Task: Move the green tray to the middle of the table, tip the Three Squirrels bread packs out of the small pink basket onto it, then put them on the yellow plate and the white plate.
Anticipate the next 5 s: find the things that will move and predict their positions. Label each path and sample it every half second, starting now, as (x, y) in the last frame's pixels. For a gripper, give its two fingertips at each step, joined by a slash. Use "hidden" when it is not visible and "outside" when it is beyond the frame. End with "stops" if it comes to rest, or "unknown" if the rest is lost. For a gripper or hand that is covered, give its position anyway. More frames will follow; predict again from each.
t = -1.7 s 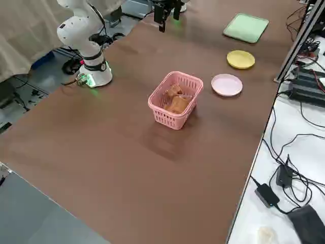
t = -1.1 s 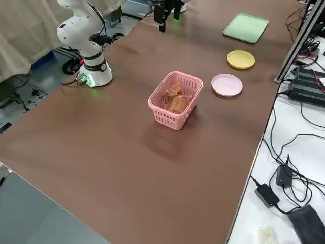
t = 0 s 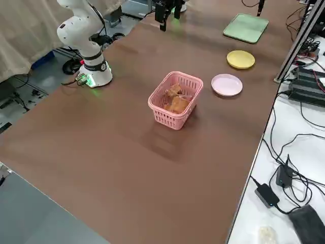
green tray: (246, 28) (246, 28) (246, 28) (245, 28) (242, 28) (238, 27) (229, 29) (219, 31) (209, 37) (198, 47) (192, 53)
robot's left gripper: (259, 15)/(260, 11) (256, 18)/(257, 14) (255, 18)/(255, 15) (255, 18)/(255, 17) (254, 18)/(254, 17) (243, 16)/(243, 16) (234, 15)/(235, 15) (230, 18)/(231, 17) (223, 24)/(224, 24) (210, 33)/(210, 33) (204, 39)/(205, 39)
robot's right gripper: (164, 30)/(176, 19) (164, 30)/(176, 19) (164, 30)/(176, 19) (164, 30)/(176, 19) (164, 30)/(176, 19) (164, 30)/(176, 19) (164, 30)/(176, 19) (164, 30)/(176, 19) (164, 30)/(176, 19) (167, 28)/(179, 17) (179, 43)/(188, 32)

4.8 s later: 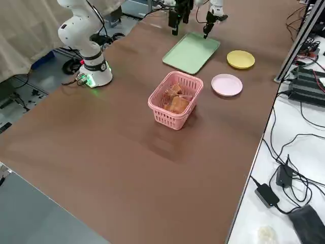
pink plastic basket: (176, 100) (176, 100) (176, 100) (176, 100) (176, 100) (176, 98) (178, 94) (179, 90) (183, 76) (191, 49) (197, 32)
wrapped bread pack: (174, 91) (174, 91) (174, 91) (174, 91) (174, 91) (174, 89) (175, 84) (177, 80) (180, 67) (187, 43) (192, 28)
wrapped bread pack: (179, 104) (179, 104) (179, 104) (179, 104) (179, 104) (180, 102) (181, 99) (182, 96) (186, 83) (193, 57) (199, 40)
wrapped bread pack: (171, 108) (171, 108) (171, 108) (171, 108) (171, 108) (172, 107) (174, 103) (175, 100) (180, 88) (188, 63) (194, 48)
robot's left gripper: (205, 37)/(205, 37) (209, 38)/(212, 36) (238, 15)/(241, 10) outside outside outside outside stops
robot's right gripper: (175, 35)/(185, 24) (180, 58)/(187, 48) (181, 68)/(187, 58) (184, 77)/(189, 67) (184, 83)/(188, 75) (183, 85)/(187, 79) (184, 83)/(185, 82) (187, 76)/(188, 75) (187, 58)/(187, 58) (194, 26)/(195, 25) (202, 9)/(202, 8)

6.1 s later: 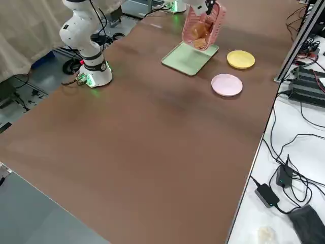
wrapped bread pack: (198, 29) (198, 33) (198, 36) (198, 36) (197, 36) (194, 40) (191, 44) (187, 49) (186, 50) stops
wrapped bread pack: (204, 33) (205, 36) (206, 38) (205, 37) (205, 37) (203, 38) (202, 39) (200, 41) (199, 42) (199, 43) (198, 45)
wrapped bread pack: (200, 43) (201, 46) (202, 48) (203, 47) (204, 46) (203, 47) (203, 48) (203, 49) stops
wrapped bread pack: (207, 25) (208, 27) (209, 28) (209, 28) (208, 27) (207, 29) (206, 31) (205, 33) (204, 34) (202, 36) (200, 37)
robot's right gripper: (207, 2)/(208, 1) (205, 8)/(205, 7) (206, 7)/(206, 6) (204, 6)/(205, 5) (203, 6)/(203, 5) (201, 6)/(201, 5) (201, 7)/(201, 6) (201, 9)/(201, 8) (199, 11)/(199, 10) (195, 14)/(195, 13) (191, 17)/(191, 16)

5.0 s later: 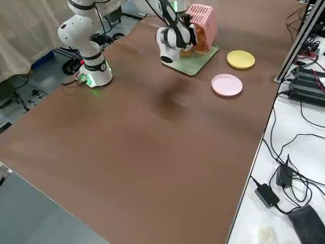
pink plastic basket: (201, 28) (199, 28) (198, 29) (197, 29) (197, 30) (196, 32) (196, 32) (198, 28) (200, 24) (202, 21) (204, 18)
wrapped bread pack: (198, 45) (196, 50) (195, 55) (193, 60) (193, 61) stops
wrapped bread pack: (200, 37) (199, 37) (198, 38) (196, 39) (196, 42) (196, 44) (196, 46) (198, 43) (200, 41) (200, 41) (199, 43)
robot's right gripper: (191, 17)/(191, 16) (188, 20)/(188, 20) (185, 21)/(185, 21) (186, 20)/(185, 19) (187, 18)/(187, 17) (184, 25)/(184, 24) (183, 25)/(182, 25) (185, 22)/(185, 21) (188, 15)/(188, 15) (188, 14)/(188, 13) (192, 10)/(191, 9)

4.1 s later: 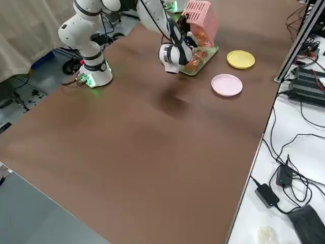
pink plastic basket: (200, 23) (202, 20) (205, 17) (207, 14) (212, 14) (216, 14) (209, 29) (199, 49) (189, 69) (179, 80) (169, 91)
robot's left gripper: outside outside outside outside outside outside outside outside (215, 12)/(220, 8) (203, 16)/(208, 13) (201, 17)/(207, 14)
robot's right gripper: (188, 14)/(188, 14) (189, 13)/(189, 13) (192, 9)/(192, 9) (194, 5)/(194, 4) (197, 4)/(196, 3) outside outside (206, 16)/(206, 14) (189, 43)/(189, 42) (176, 60)/(177, 59) (172, 71)/(173, 70)

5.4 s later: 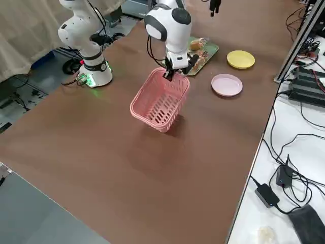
pink plastic basket: (160, 100) (159, 103) (158, 105) stops
robot's left gripper: (213, 15)/(217, 12) (222, 13)/(225, 10) (228, 22)/(230, 18) (216, 31)/(219, 27) (204, 36)/(206, 31) (199, 38)/(201, 33) (195, 40)/(197, 35) (197, 45)/(199, 40) (198, 48)/(201, 42) (199, 49)/(201, 45) (196, 45)/(198, 41)
robot's right gripper: (170, 81)/(171, 80) (169, 85)/(169, 85) (167, 88)/(171, 82) (172, 81)/(182, 70) (178, 57)/(190, 46) (168, 43)/(181, 32) stops

